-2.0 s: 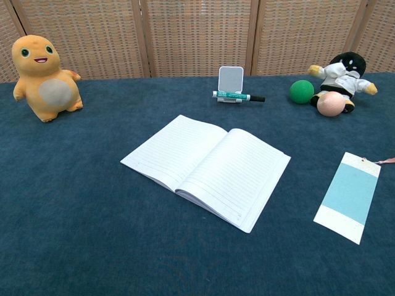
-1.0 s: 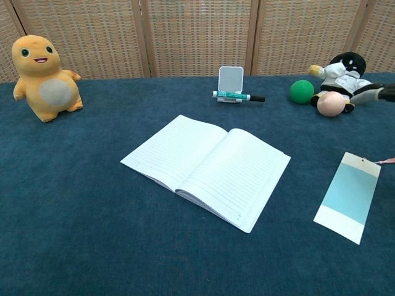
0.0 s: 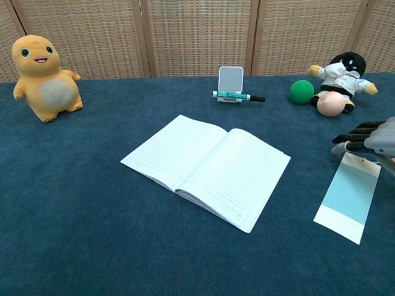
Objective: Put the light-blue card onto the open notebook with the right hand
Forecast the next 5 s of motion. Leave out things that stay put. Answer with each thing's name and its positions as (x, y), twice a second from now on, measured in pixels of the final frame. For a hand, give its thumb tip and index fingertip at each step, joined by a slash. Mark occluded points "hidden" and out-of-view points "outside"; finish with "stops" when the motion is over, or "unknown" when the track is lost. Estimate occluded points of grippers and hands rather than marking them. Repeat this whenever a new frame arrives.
light-blue card with white ends and pink tassel: (350, 196) (351, 196) (358, 197) (378, 197) (390, 201) (394, 210) (394, 214) stops
five-fingered robot hand: (394, 175)/(332, 152) (394, 180)/(334, 157) (394, 184)/(350, 161) (394, 196)/(381, 167) outside outside (394, 184)/(390, 151) (394, 197)/(386, 162) (394, 213)/(381, 175) (394, 224)/(383, 187) (394, 228)/(381, 191)

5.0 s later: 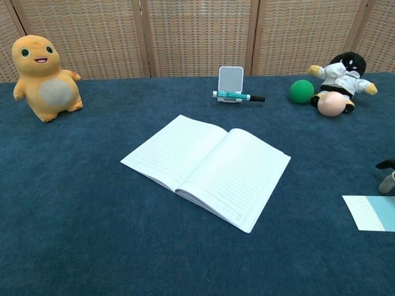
light-blue card with white ends and pink tassel: (394, 214) (394, 214) (394, 218) (394, 216) (394, 205) (362, 134) (268, 115) (219, 120) (205, 137) (198, 142) (183, 152)
five-fingered robot hand: (394, 228)/(381, 191) (394, 232)/(380, 192) (394, 235)/(385, 197) (394, 233)/(386, 195) (394, 222)/(389, 186) (384, 155)/(346, 120) (281, 130)/(246, 106) (232, 129)/(199, 111) (222, 139)/(188, 130) (218, 142)/(181, 135) (217, 145)/(162, 132)

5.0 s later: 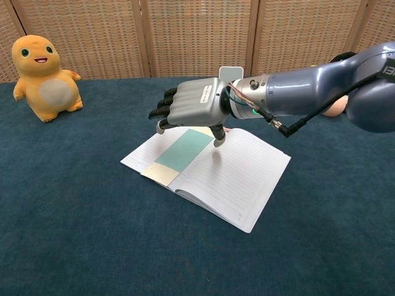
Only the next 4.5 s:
light-blue card with white ends and pink tassel: (183, 152) (183, 152) (183, 152) (183, 152) (184, 152) (192, 151) (192, 153) (189, 154) stops
five-fingered robot hand: (216, 146)/(160, 133) (226, 131)/(178, 117) (230, 133)/(187, 119) (227, 141)/(188, 130) (228, 145)/(190, 136) (238, 150)/(199, 137) (240, 153)/(202, 140) (238, 154)/(200, 141) (237, 148)/(198, 132) (237, 126)/(194, 101)

